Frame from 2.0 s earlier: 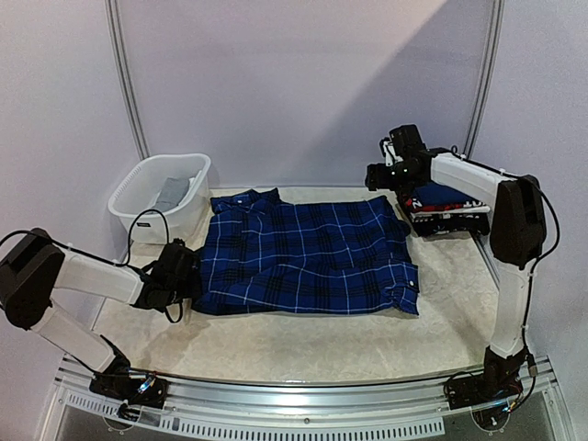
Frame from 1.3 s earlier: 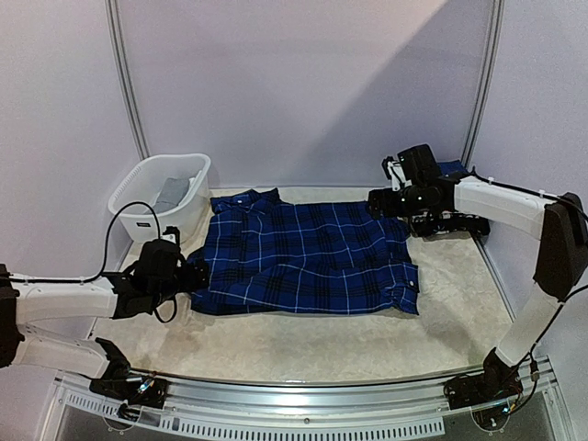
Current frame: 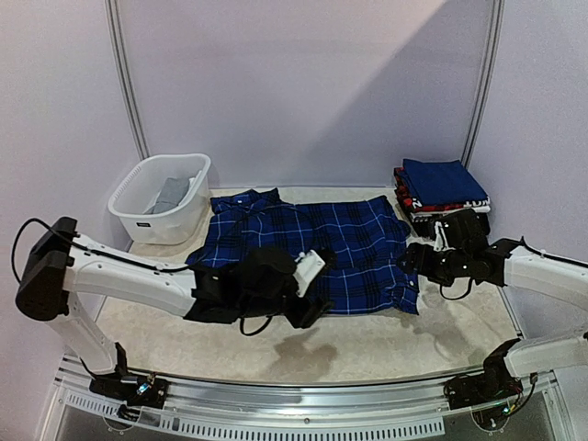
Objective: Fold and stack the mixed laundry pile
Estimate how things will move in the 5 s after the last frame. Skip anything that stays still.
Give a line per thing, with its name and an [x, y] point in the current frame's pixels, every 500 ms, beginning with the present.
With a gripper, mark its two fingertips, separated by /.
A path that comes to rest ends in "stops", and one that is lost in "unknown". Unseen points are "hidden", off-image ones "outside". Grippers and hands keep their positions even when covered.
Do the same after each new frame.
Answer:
blue plaid shirt: [305, 257] [305, 257] [305, 257] [305, 257] [304, 258] [303, 257] [300, 254] [293, 259] [293, 266] [299, 269] [299, 271]
robot's left gripper: [316, 284]/[333, 304] [381, 310]/[390, 333] [386, 307]/[392, 326] [388, 308]/[388, 308] [386, 305]/[386, 305] [380, 284]/[380, 284] [295, 236]/[295, 236] [217, 270]/[217, 270] [228, 320]/[228, 320] [311, 334]/[311, 334] [305, 322]/[305, 322]
robot's right gripper: [396, 262]/[423, 272] [429, 246]/[454, 261] [432, 251]/[457, 266] [432, 254]/[457, 268] [437, 254]/[462, 268] [436, 255]/[462, 269] [420, 264]/[445, 276] [413, 242]/[441, 254] [383, 225]/[412, 229] [367, 231]/[394, 232] [341, 248]/[364, 245]

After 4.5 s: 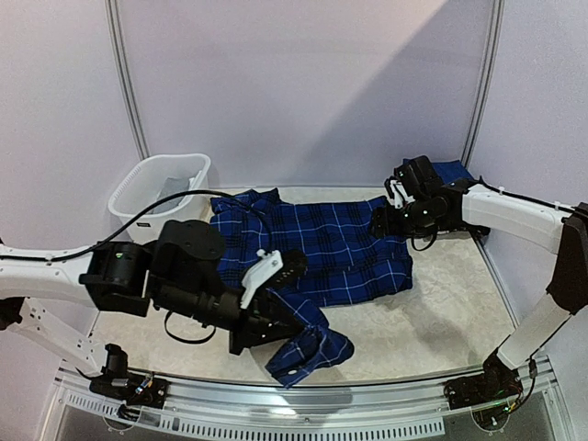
robot's left gripper: [305, 333]/[305, 333] [307, 323]/[307, 323] [300, 316]/[300, 316] [279, 301]/[279, 301] [274, 300]/[274, 300] [279, 302]/[279, 302] [279, 299]/[279, 299] [278, 297]/[278, 297] [278, 297]/[278, 297] [276, 297]/[276, 297] [273, 294]/[273, 294]
robot's right gripper: [367, 231]/[395, 232] [342, 245]/[365, 243] [335, 256]/[354, 244] [343, 272]/[363, 259] [351, 263]/[369, 246] [355, 267]/[366, 242] [357, 266]/[366, 242] [359, 268]/[367, 245] [360, 272]/[367, 251] [357, 275]/[362, 260] [359, 270]/[359, 269]

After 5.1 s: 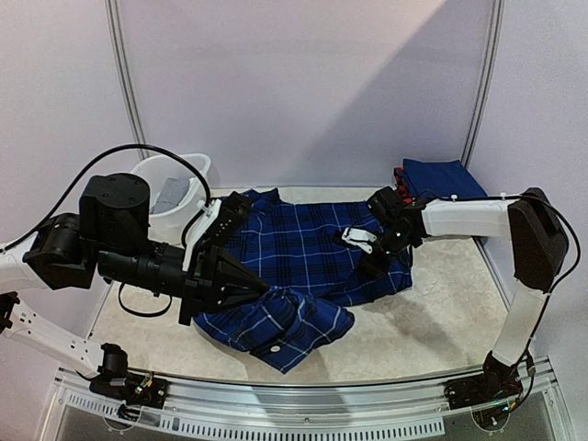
blue plaid shirt: [292, 271] [290, 270] [290, 270] [292, 272] [294, 274] [296, 274] [296, 276] [296, 277] [296, 277] [304, 277] [310, 281]
robot's left gripper: [273, 293]/[273, 293] [272, 283]/[272, 283] [269, 277]/[269, 277] [269, 277]/[269, 277] [260, 275]/[260, 275] [271, 263]/[271, 263] [269, 261]/[269, 261] [268, 274]/[268, 274] [265, 278]/[265, 278] [262, 277]/[262, 277] [267, 270]/[267, 270]
robot's right gripper: [358, 271]/[358, 271] [361, 286]/[362, 284] [364, 312]/[366, 309] [376, 332]/[381, 327] [372, 309]/[406, 291] [396, 274]/[426, 282] [396, 280]/[424, 290] [387, 268]/[411, 276] [405, 273]/[406, 273] [443, 280]/[443, 280] [453, 285]/[467, 289]

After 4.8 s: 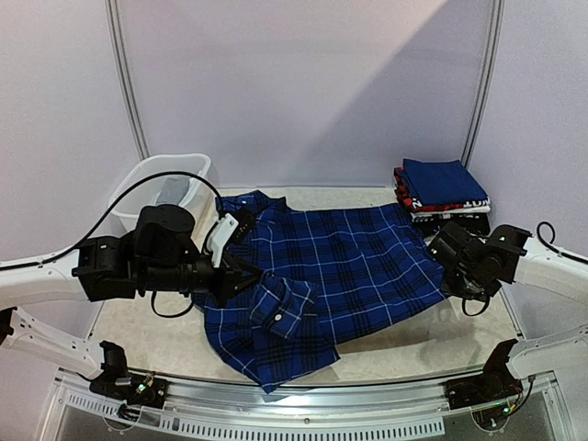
blue plaid shirt: [309, 280] [311, 283] [313, 278] [313, 276] [313, 270] [309, 259] [308, 260] [308, 259] [308, 259] [309, 259] [313, 260]
robot's left gripper: [264, 274]/[264, 274] [287, 269]/[287, 269] [335, 232]/[335, 232] [339, 211]/[339, 211] [325, 171]/[325, 171] [299, 139]/[299, 139] [280, 141]/[280, 141] [271, 163]/[271, 163] [273, 153]/[273, 153] [274, 154]/[274, 154] [275, 158]/[275, 158]
robot's right gripper: [458, 284]/[459, 284] [452, 272]/[482, 284] [407, 247]/[433, 249] [411, 240]/[437, 239] [410, 250]/[439, 252] [414, 258]/[444, 264] [418, 261]/[450, 270] [424, 264]/[458, 277] [432, 273]/[462, 292] [432, 286]/[452, 304] [442, 297]/[442, 298]

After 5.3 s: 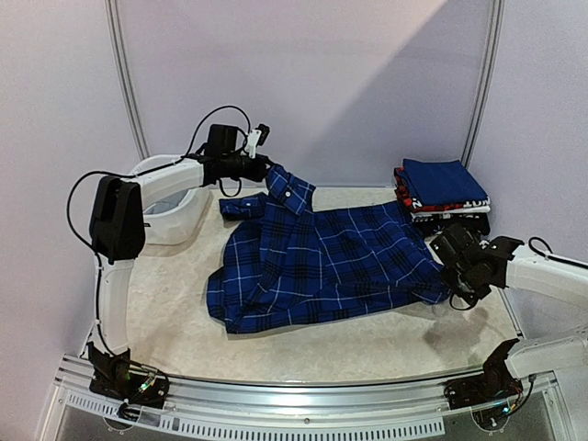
robot's left gripper: [274, 167]/[274, 167] [274, 156]/[274, 156] [274, 167]/[274, 167] [277, 177]/[277, 177] [297, 167]/[297, 167] [280, 221]/[280, 221] [270, 218]/[270, 218] [268, 220]/[268, 220] [267, 224]/[267, 224] stops
robot's right gripper: [458, 280]/[458, 280] [449, 254]/[449, 254] [439, 250]/[439, 250] [417, 242]/[444, 248] [420, 213]/[453, 221] [392, 261]/[418, 264] [337, 289]/[361, 288] [347, 295]/[370, 310] [356, 288]/[373, 309] [357, 291]/[369, 308] [381, 302]/[396, 319]

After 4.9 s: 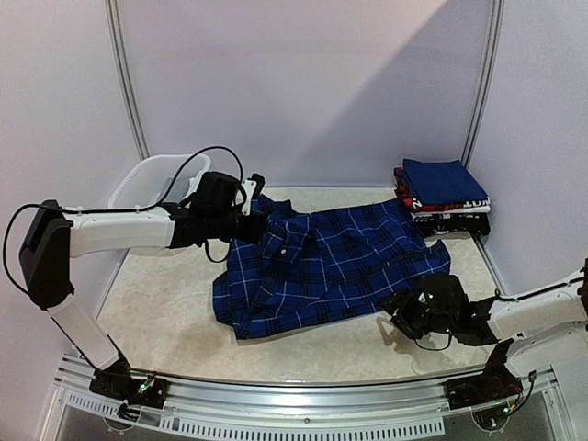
robot's left gripper: [268, 225]/[268, 225] [271, 222]/[271, 222] [272, 221]/[272, 221] [272, 219]/[272, 219] [273, 221]/[273, 221] [273, 221]/[273, 221] [273, 224]/[273, 224] [280, 223]/[280, 223] [299, 225]/[299, 225] [338, 252]/[354, 251] [294, 239]/[318, 243]
robot's right gripper: [378, 302]/[392, 319] [378, 295]/[387, 307] [375, 305]/[375, 305] [358, 320]/[360, 321] [377, 310]/[394, 322] [404, 309]/[420, 318] [412, 302]/[428, 312] [418, 294]/[437, 307] [428, 289]/[455, 307] [443, 279]/[468, 299] [398, 279]/[423, 287]

